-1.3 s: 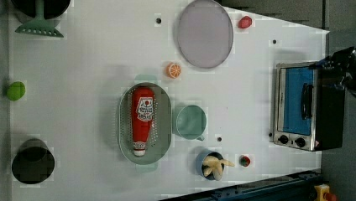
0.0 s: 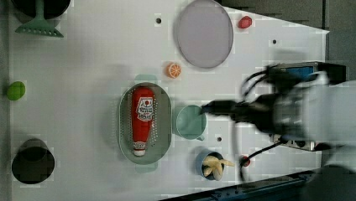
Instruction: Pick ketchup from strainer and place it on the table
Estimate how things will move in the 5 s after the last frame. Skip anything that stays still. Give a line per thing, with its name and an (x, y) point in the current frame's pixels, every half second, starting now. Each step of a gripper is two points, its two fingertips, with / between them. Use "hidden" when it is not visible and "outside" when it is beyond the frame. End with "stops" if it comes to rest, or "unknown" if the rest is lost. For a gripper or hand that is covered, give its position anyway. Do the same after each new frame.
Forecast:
red ketchup bottle: (142, 119) (142, 119) (142, 119) (142, 119) (143, 117) (148, 118) (168, 110) (213, 78) (261, 59) (281, 64) (265, 79)
black robot gripper: (201, 109)/(233, 114) (151, 126)/(180, 130) (128, 132)/(156, 135) (128, 128)/(154, 130) (131, 121)/(152, 123) (134, 118)/(156, 121) (151, 110)/(176, 115) (196, 78)/(221, 86) (245, 60)/(268, 68) (266, 64)/(288, 71) (251, 79)/(272, 85)

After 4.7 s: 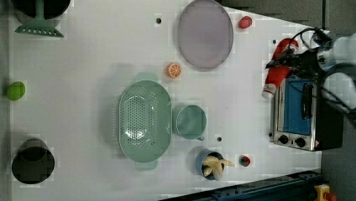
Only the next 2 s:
red ketchup bottle: (280, 67) (253, 88) (236, 101) (230, 101) (230, 101)
black robot gripper: (265, 67)/(288, 74) (239, 88)/(259, 94) (226, 99)/(245, 106) (242, 82)/(262, 93) (274, 57)/(295, 71)

